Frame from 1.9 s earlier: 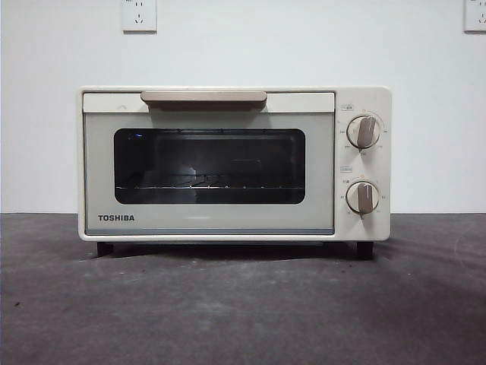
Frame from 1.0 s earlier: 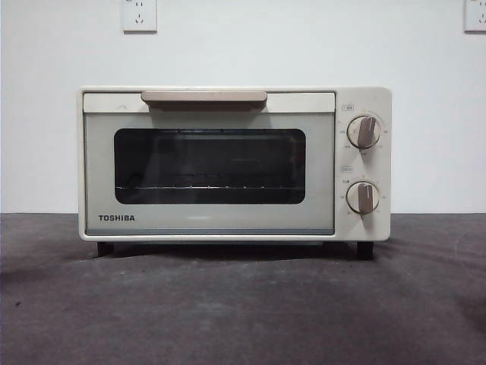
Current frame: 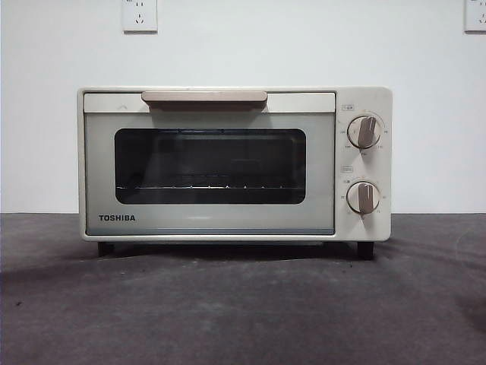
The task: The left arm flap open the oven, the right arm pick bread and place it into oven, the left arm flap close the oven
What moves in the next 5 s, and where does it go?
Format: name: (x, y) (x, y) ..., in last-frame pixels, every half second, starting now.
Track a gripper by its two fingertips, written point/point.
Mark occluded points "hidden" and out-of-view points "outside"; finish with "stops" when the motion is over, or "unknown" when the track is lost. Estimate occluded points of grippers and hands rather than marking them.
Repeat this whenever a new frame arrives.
oven door with glass window: (210, 163) (210, 163) (210, 163) (210, 163) (210, 163) (210, 163) (210, 163) (204, 164) (198, 180) (194, 207) (194, 262)
left gripper: outside outside outside outside outside (186, 82)/(193, 76) (195, 92)/(202, 88) (176, 107)/(183, 101) (160, 155)/(168, 147) (135, 215)/(144, 206) (119, 224)/(130, 219)
right gripper: outside outside (477, 190)/(484, 193) (481, 275)/(484, 280) (480, 176)/(483, 186) outside outside outside outside outside outside

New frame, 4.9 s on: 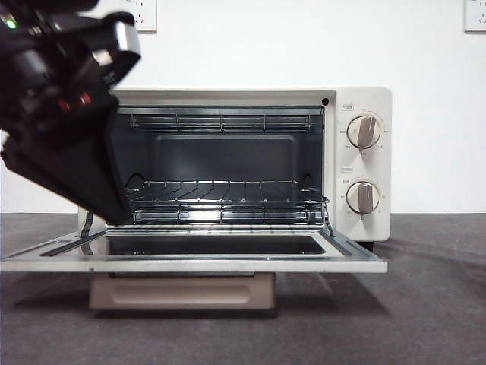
golden bread loaf: hidden (308, 57) (272, 107) (250, 146) (260, 155) (260, 172) stops
left gripper: (119, 224)/(130, 219) outside outside outside outside outside outside outside outside outside (1, 303)/(4, 297)
right gripper: outside (295, 24)/(334, 56) (265, 80)/(298, 107) (246, 126)/(274, 147) (246, 127)/(284, 154) (234, 114)/(286, 152) (235, 61)/(292, 109) outside outside outside outside

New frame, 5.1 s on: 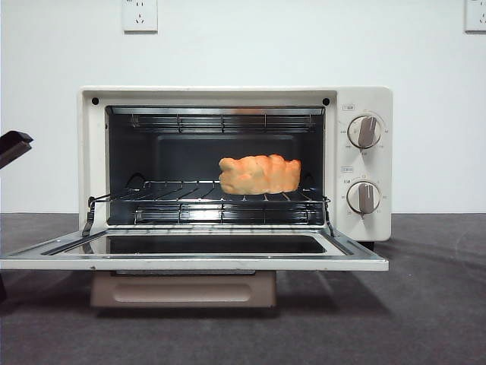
oven door with glass window: (194, 261) (194, 234) (201, 175) (207, 162) stops
golden bread loaf: (260, 175) (261, 169) (260, 162) (260, 163) (259, 169) stops
left gripper: (1, 302)/(5, 295) (8, 262)/(17, 253) (48, 185)/(53, 180) (88, 120)/(93, 114) (100, 94)/(105, 89) outside outside outside outside outside outside

